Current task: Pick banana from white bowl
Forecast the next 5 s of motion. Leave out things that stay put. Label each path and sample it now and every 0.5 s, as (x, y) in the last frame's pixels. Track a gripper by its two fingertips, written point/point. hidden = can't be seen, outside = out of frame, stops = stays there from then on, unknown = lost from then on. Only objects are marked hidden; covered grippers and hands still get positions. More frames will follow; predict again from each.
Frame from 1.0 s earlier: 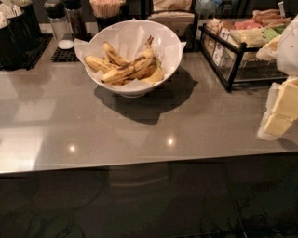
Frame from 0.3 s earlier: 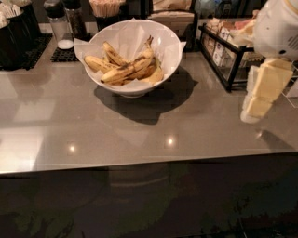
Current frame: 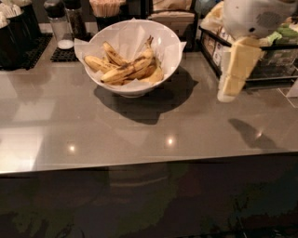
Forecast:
brown-streaked yellow banana: (131, 67) (131, 67) (131, 67) (131, 67) (131, 67) (131, 67) (131, 67) (131, 67) (130, 67) (127, 62) (126, 61)
robot gripper: (224, 99)/(202, 26) (201, 86)/(175, 18) (197, 83)/(172, 16) (177, 77)/(150, 20) (154, 69)/(127, 20) (151, 69)/(126, 19) (145, 73)/(122, 25) (138, 76)/(119, 38) (132, 75)/(119, 51) (130, 69)/(121, 57) (127, 68)/(120, 57)

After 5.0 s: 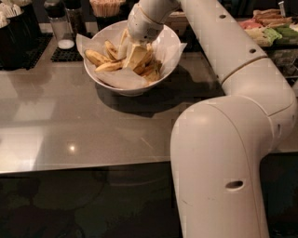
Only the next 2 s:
brown-streaked yellow banana: (126, 61) (127, 53) (129, 44) (132, 44) (136, 63)
robot gripper: (127, 68)/(120, 57) (128, 61)/(122, 48) (129, 54)/(125, 37) (132, 55)/(129, 35) (137, 73)/(138, 51)

